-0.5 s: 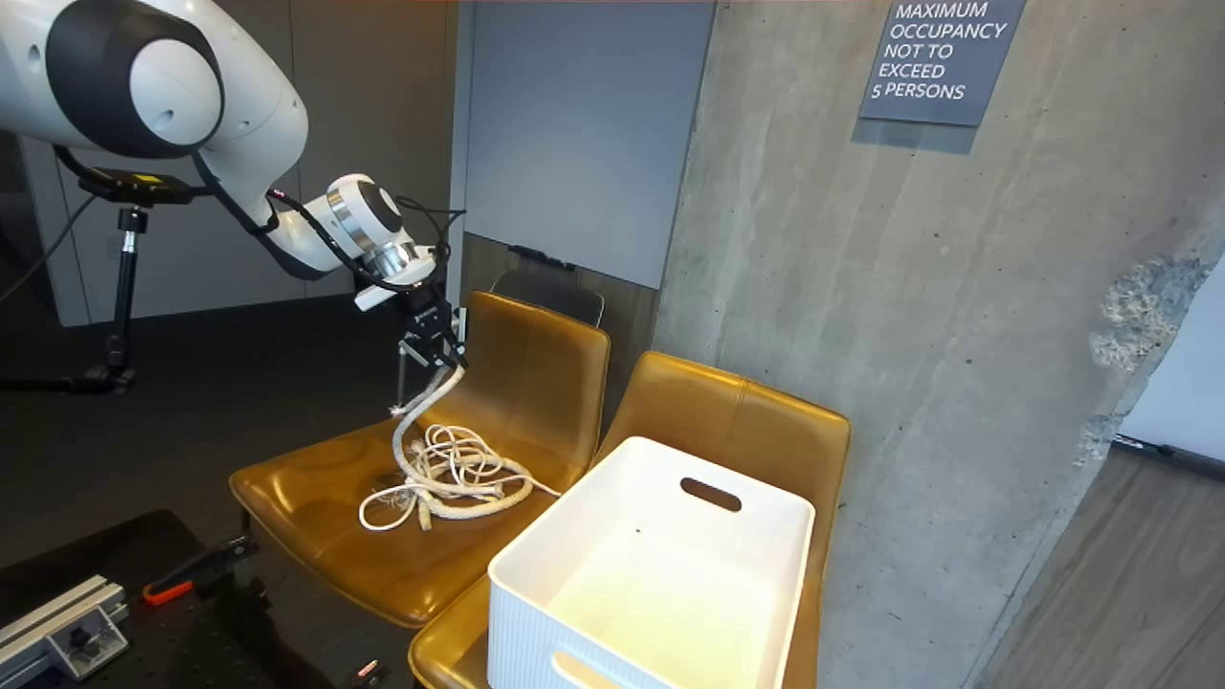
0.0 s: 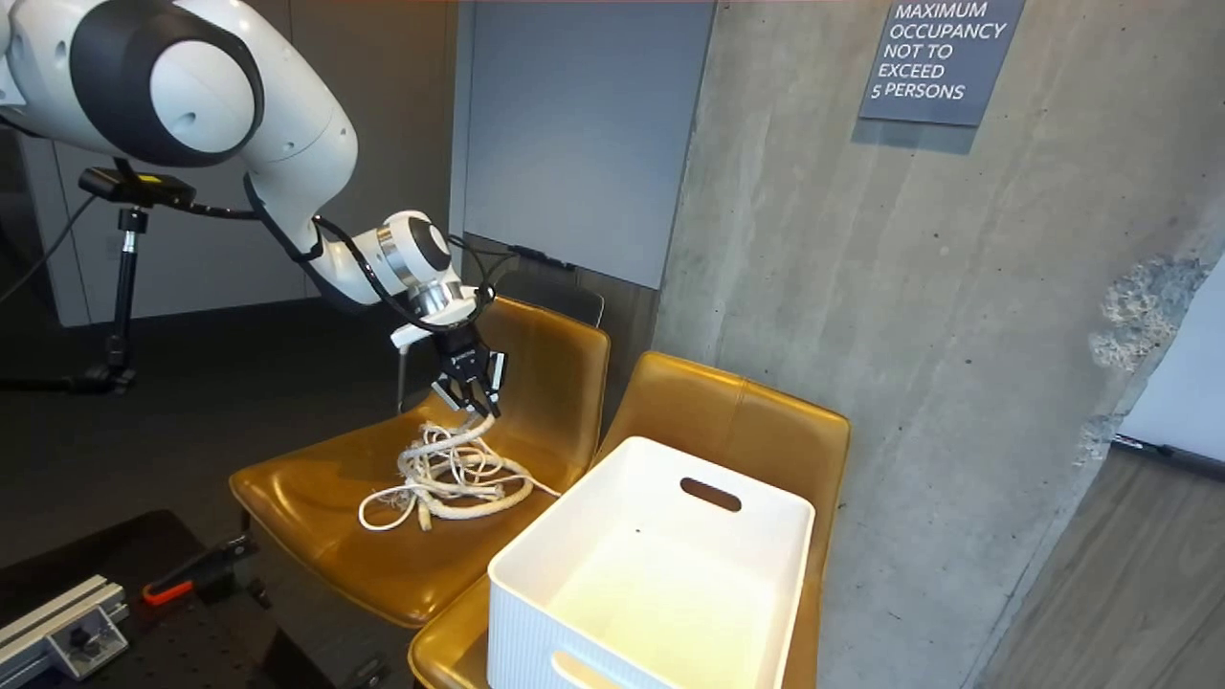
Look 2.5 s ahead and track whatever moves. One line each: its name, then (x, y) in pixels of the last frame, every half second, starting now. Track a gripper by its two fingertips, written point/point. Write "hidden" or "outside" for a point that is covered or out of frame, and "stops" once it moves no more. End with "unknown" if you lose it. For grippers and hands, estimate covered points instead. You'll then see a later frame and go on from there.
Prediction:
gripper: (499, 413)/(492, 416) (507, 428)/(477, 440) (502, 440)/(450, 444) (526, 421)/(473, 413) (535, 402)/(482, 395) unknown

